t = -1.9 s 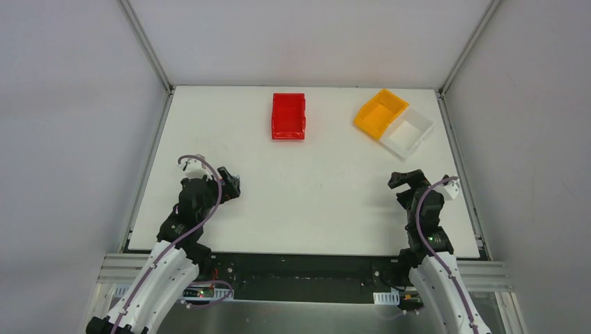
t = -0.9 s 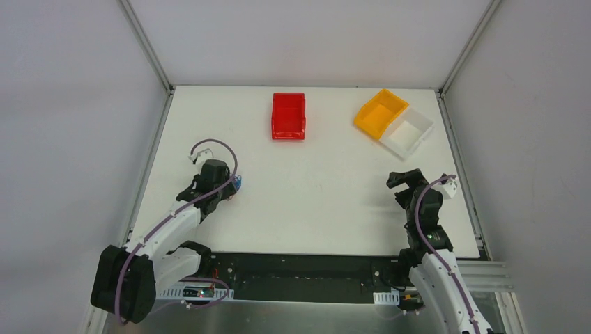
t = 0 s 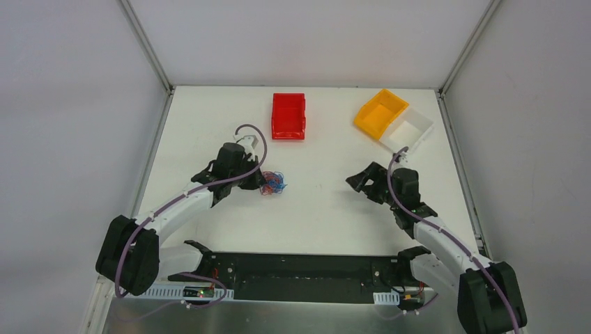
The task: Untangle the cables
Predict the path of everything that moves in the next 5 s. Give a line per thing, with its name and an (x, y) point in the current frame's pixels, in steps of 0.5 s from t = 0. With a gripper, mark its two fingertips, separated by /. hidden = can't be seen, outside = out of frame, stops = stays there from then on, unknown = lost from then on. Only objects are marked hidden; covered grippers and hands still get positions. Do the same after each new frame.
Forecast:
tangle of colored cables: (272, 183) (293, 180) (298, 184) (289, 173) (271, 170) (249, 177) (260, 176) (243, 175) stops
blue cable: (277, 182) (298, 181) (304, 188) (311, 175) (329, 170) (355, 167) (332, 163) stops
blue cable: (275, 183) (296, 181) (301, 186) (294, 176) (279, 172) (258, 177) (270, 175) (251, 172) stops
orange cable: (269, 184) (290, 181) (294, 184) (286, 173) (269, 170) (248, 179) (259, 178) (243, 177) stops
robot's left gripper: (266, 180)/(266, 180) (288, 177)/(288, 177) (295, 180)/(295, 180) (277, 175)/(277, 175) (230, 165)/(230, 165) (226, 168)/(226, 168) (250, 166)/(250, 166) (228, 165)/(228, 165) stops
robot's right gripper: (347, 179)/(362, 187) (317, 188)/(328, 187) (303, 182)/(307, 181) (333, 172)/(333, 172) (384, 172)/(384, 172) (396, 174)/(397, 175) (342, 163)/(361, 170) (369, 161)/(386, 174) (384, 171)/(403, 189) (356, 168)/(376, 183) (348, 162)/(369, 174)

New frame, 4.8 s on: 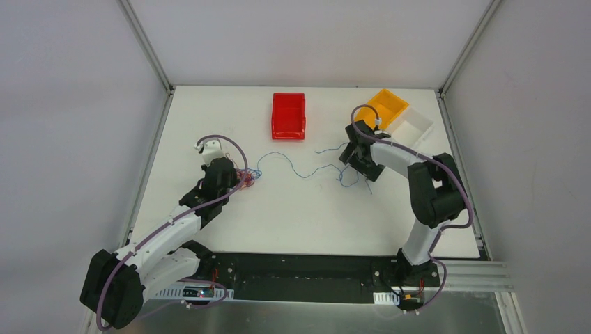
tangle of colored cables: (244, 176) (244, 176) hidden (231, 179) (237, 178) (243, 177) stops
blue cable: (332, 166) (336, 167) (380, 164) (413, 156) (411, 125) (408, 114) (406, 125) (411, 107) (413, 120) (409, 126) (405, 133)
blue cable: (251, 173) (251, 173) (275, 173) (265, 179) (247, 184) (251, 185) stops
robot's left gripper: (228, 167)/(228, 167) (229, 167)/(229, 167) (207, 172)/(207, 172) (204, 173)/(204, 173) (226, 168)/(226, 168) (232, 166)/(232, 166) stops
robot's right gripper: (348, 164)/(369, 177) (358, 168)/(358, 168) (402, 163)/(402, 163) (448, 154)/(448, 154) (430, 104)/(430, 104) (416, 105)/(416, 105) (417, 114)/(417, 114) (427, 93)/(427, 93) (429, 105)/(429, 105) (420, 113)/(420, 113) (421, 120)/(421, 120)

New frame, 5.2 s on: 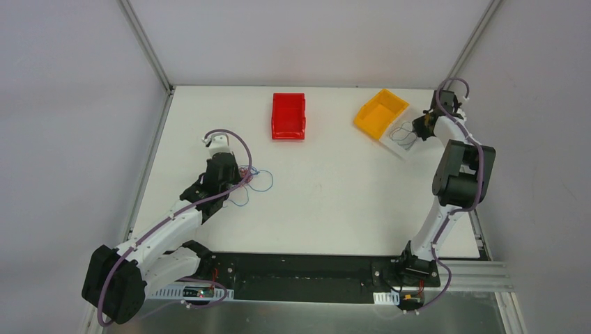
tangle of colored cables: (244, 177) (247, 177) (270, 183) (282, 185) (282, 185) (277, 177) (258, 175) stops
blue cable: (253, 185) (256, 185) (274, 195) (282, 200) (282, 200) (312, 183) (367, 168) (386, 147) (413, 104) (413, 128) (409, 133)
orange cable: (243, 175) (247, 176) (269, 182) (281, 185) (281, 185) (276, 177) (258, 175) stops
robot's left gripper: (235, 165)/(235, 165) (240, 166)/(240, 166) (273, 171)/(273, 171) (275, 172)/(275, 172) (274, 172)/(274, 172) (255, 169)/(255, 169) (228, 171)/(228, 171) (232, 170)/(232, 170) stops
robot's right gripper: (415, 130)/(415, 130) (407, 111)/(420, 131) (320, 175)/(338, 178) (301, 190)/(315, 188) (304, 203)/(311, 203) (333, 177)/(333, 177) (403, 163)/(403, 163) (412, 130)/(412, 130) (443, 94)/(443, 94) (432, 114)/(432, 114) (413, 134)/(417, 139)

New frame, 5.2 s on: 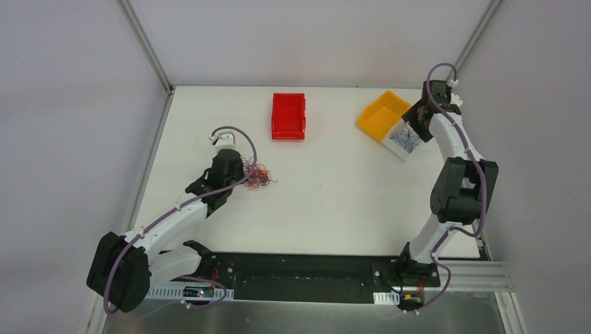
tangle of colored cables: (257, 175) (271, 180) (291, 194) (291, 193) (293, 190) (294, 188) (287, 183) (285, 178) (303, 176) stops
orange cable: (257, 175) (271, 182) (291, 195) (291, 194) (293, 191) (296, 188) (301, 181) (310, 175) (322, 173) stops
robot's left gripper: (241, 167)/(241, 167) (274, 170)/(274, 170) (287, 176)/(288, 176) (288, 178)/(289, 178) (288, 176)/(288, 176) (278, 176)/(278, 176) (233, 166)/(233, 166) (226, 171)/(228, 171) (251, 173)/(274, 174) (277, 169)/(295, 175) (292, 175)/(306, 186)
robot's right gripper: (408, 122)/(420, 135) (347, 148)/(363, 155) (313, 180)/(326, 179) (299, 193)/(309, 189) (296, 199)/(303, 197) (307, 189)/(307, 189) (364, 170)/(364, 170) (373, 169)/(373, 169) (361, 170)/(361, 170) (358, 169)/(358, 169) (357, 167)/(357, 167)

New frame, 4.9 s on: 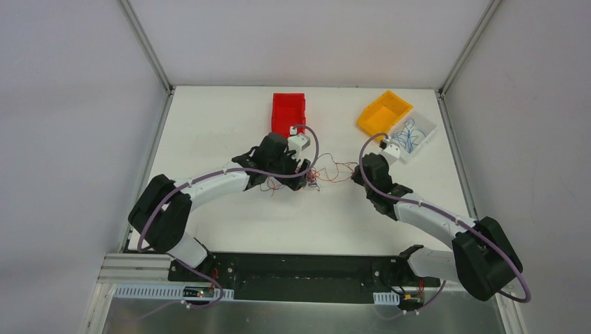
tangle of colored cables: (303, 176) (303, 177) (284, 165) (288, 168) (284, 173) (286, 173) (286, 173) (286, 173) (286, 173) (286, 173) (293, 169)
orange cable: (322, 173) (322, 173) (312, 166) (318, 168) (314, 168) (309, 163) stops
robot's left gripper: (293, 172)/(306, 182) (296, 179)/(296, 179) (253, 164)/(253, 164) (234, 159)/(234, 159) (247, 161)/(247, 161) (254, 161)/(254, 161) stops
robot's right gripper: (357, 167)/(357, 167) (357, 167)/(357, 167) (382, 169)/(382, 169) (399, 169)/(399, 169) (362, 167)/(370, 171) (325, 170)/(340, 172) (316, 142)/(337, 144) (306, 149)/(330, 149) (298, 143)/(316, 150) (297, 154)/(306, 158) (311, 156)/(311, 156)

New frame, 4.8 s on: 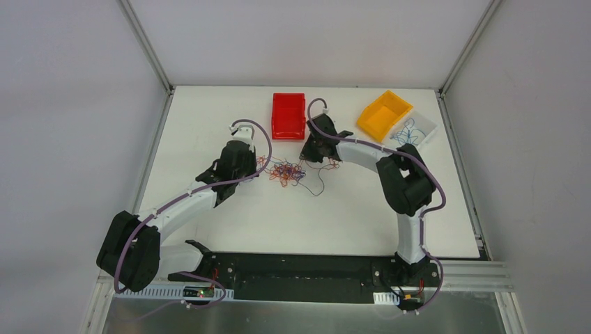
tangle of colored cables: (286, 173) (308, 161) (347, 164) (347, 176) (333, 174) (317, 175) (304, 179) (301, 176) (299, 170) (285, 169) (269, 170)
orange cable: (309, 163) (317, 157) (349, 161) (351, 169) (338, 159) (320, 159) (306, 164) (309, 159) (340, 151) (355, 154) (366, 157)
robot's left gripper: (256, 162)/(256, 162) (252, 161)/(252, 161) (227, 160)/(227, 160) (233, 162)/(254, 161) (273, 165)/(292, 176) (288, 168)/(302, 186) (294, 174)/(306, 190) (302, 178)/(302, 178) (304, 161)/(304, 161) (282, 163)/(283, 163) (228, 166)/(228, 165)
robot's right gripper: (302, 157)/(302, 157) (337, 147)/(337, 147) (400, 153)/(400, 153) (375, 156)/(375, 156) (339, 141)/(339, 141) (318, 144)/(318, 144) (299, 154)/(299, 154) (309, 146)/(309, 146) (356, 138)/(356, 138) (385, 140)/(385, 140) (420, 142)/(420, 142)

